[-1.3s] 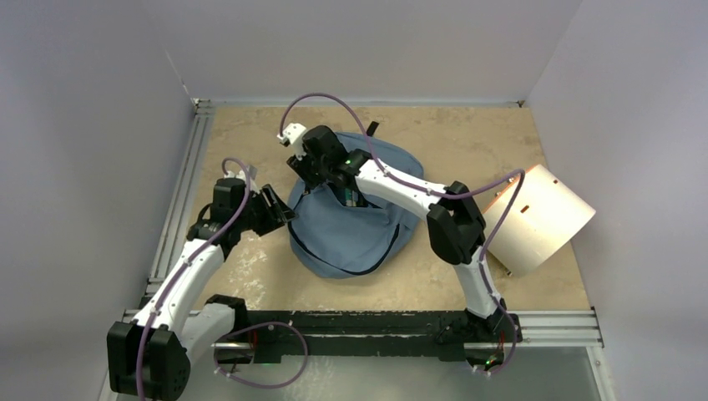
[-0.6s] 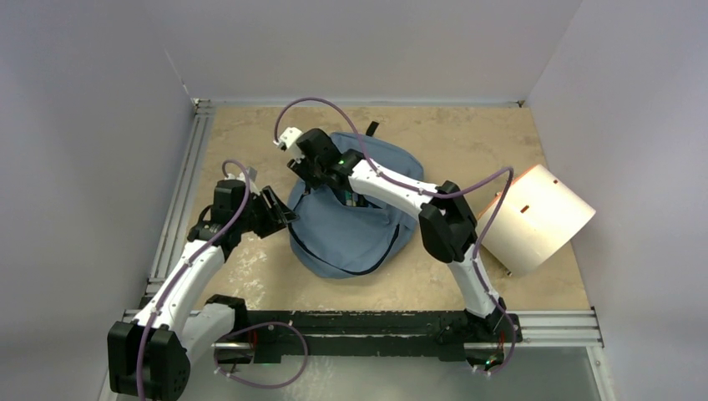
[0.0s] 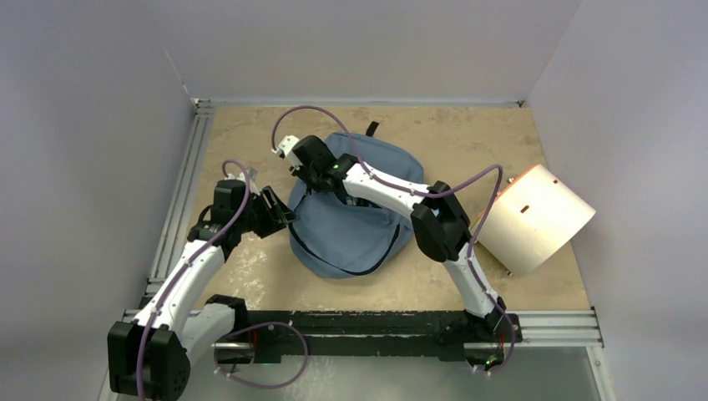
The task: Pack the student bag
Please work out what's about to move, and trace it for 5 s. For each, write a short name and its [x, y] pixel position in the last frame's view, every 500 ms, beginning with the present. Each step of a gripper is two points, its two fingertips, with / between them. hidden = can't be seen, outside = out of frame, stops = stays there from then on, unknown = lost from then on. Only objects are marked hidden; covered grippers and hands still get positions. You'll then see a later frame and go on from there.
robot's left gripper: [287, 223]/[298, 216] [287, 223]/[298, 216] [294, 199]/[305, 192] [305, 188]/[316, 179] [316, 190]/[325, 176] [320, 191]/[325, 176] [323, 191]/[327, 181] [324, 185]/[325, 184] [315, 185]/[315, 184] stops
robot's right gripper: [314, 180]/[318, 174] [314, 168]/[314, 168] [322, 170]/[322, 170] [335, 168]/[335, 168] [336, 168]/[336, 168] [335, 168]/[335, 168] [337, 172]/[337, 172] [345, 178]/[345, 178] [360, 175]/[360, 175] [341, 176]/[354, 175] [331, 180]/[345, 179]

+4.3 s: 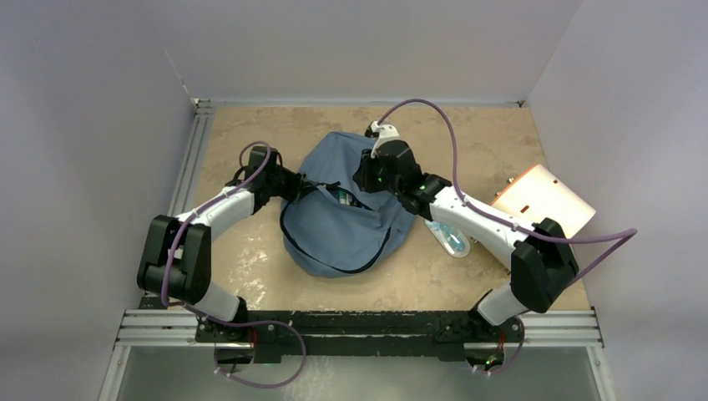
robot's right gripper: [353, 177]/[359, 176] [333, 177]/[347, 176] [329, 179]/[343, 178] [328, 183]/[341, 182] [326, 184]/[336, 183] [328, 183]/[332, 183] [330, 183]/[330, 183] [338, 182]/[338, 182] [356, 192]/[356, 192] [381, 200]/[381, 200] [390, 205]/[390, 205]

